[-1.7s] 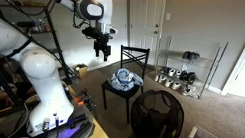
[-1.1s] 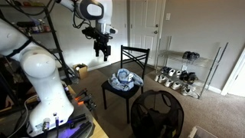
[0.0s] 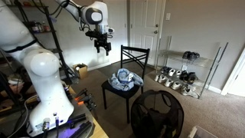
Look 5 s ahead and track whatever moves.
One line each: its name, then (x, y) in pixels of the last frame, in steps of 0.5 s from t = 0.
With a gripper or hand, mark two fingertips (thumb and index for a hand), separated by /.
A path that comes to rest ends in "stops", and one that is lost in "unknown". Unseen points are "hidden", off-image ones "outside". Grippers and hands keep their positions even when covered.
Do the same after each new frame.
human hand on the left: outside outside outside outside (6, 105)/(11, 105) (3, 106)/(12, 106) (3, 106)/(12, 107) outside (1, 106)/(10, 107) stops
human hand on the right: (16, 80)/(21, 83) outside outside outside (15, 75)/(20, 77) (21, 79)/(27, 80) (23, 84)/(28, 85) outside (9, 62)/(14, 66) (11, 75)/(17, 78) (12, 79)/(18, 80)
gripper: (107, 56)/(99, 53) (113, 57)/(105, 55) (113, 58)/(105, 55) (113, 58)/(105, 55) (113, 55)/(106, 52) (113, 58)/(108, 56) (118, 60)/(113, 57) (121, 64)/(116, 62) (121, 64)/(116, 61) (121, 69)/(116, 66) (122, 75)/(117, 72)

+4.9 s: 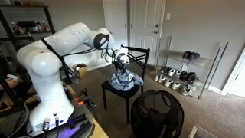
gripper: (122, 75)/(117, 71) (125, 75)/(120, 72) (128, 78)/(123, 75) (128, 79)/(123, 77) (127, 79)/(125, 78) (125, 78)/(125, 78) (124, 74)/(124, 74) (124, 68)/(124, 68) (124, 65)/(123, 65) stops

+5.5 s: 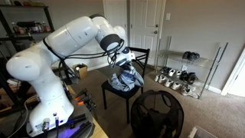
light blue jeans: (127, 79) (137, 76) (144, 73) (147, 69) (148, 66) (147, 68) (146, 71) (147, 72) (147, 72) (146, 73) (143, 72)
gripper: (127, 65)/(127, 65) (141, 58)/(140, 58) (155, 54)/(155, 53) (154, 44)/(154, 44) (160, 38)/(160, 38) (152, 44)/(152, 44) (151, 46)/(151, 46) (160, 42)/(160, 42) (154, 41)/(153, 41) (145, 43)/(145, 43) (138, 42)/(138, 42)

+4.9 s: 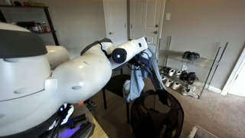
light blue jeans: (144, 73) (141, 68) (145, 61) (140, 58) (134, 55) (126, 56) (126, 57) (127, 57) (134, 52) (143, 45) (144, 43)
gripper: (141, 43)/(140, 42) (138, 37)/(138, 36) (146, 26)/(145, 26) (143, 18)/(143, 17) (135, 15)/(134, 15) (125, 18)/(125, 18) (125, 18)/(125, 18) (127, 21)/(126, 20) (136, 12)/(136, 11) outside outside

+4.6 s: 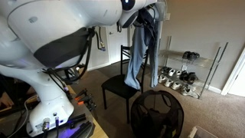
light blue jeans: (145, 44) (144, 43) (143, 42) (143, 42) (150, 45) (157, 48) (161, 50) (158, 50) (156, 50) (157, 51) (154, 55)
gripper: outside outside outside outside outside outside outside outside outside outside (150, 5)/(149, 5)

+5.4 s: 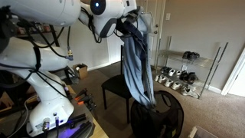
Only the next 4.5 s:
light blue jeans: (139, 59) (138, 60) (140, 65) (146, 66) (153, 64) (160, 67) (165, 71) (164, 83) (162, 95) (161, 102)
gripper: (134, 12)/(134, 12) (133, 15)/(133, 15) (142, 23)/(141, 23) (148, 26)/(148, 26) (161, 20)/(161, 19) (171, 23)/(170, 23) (178, 22)/(176, 18) (180, 18)/(175, 9) (164, 26)/(158, 16) (148, 48)/(145, 39)

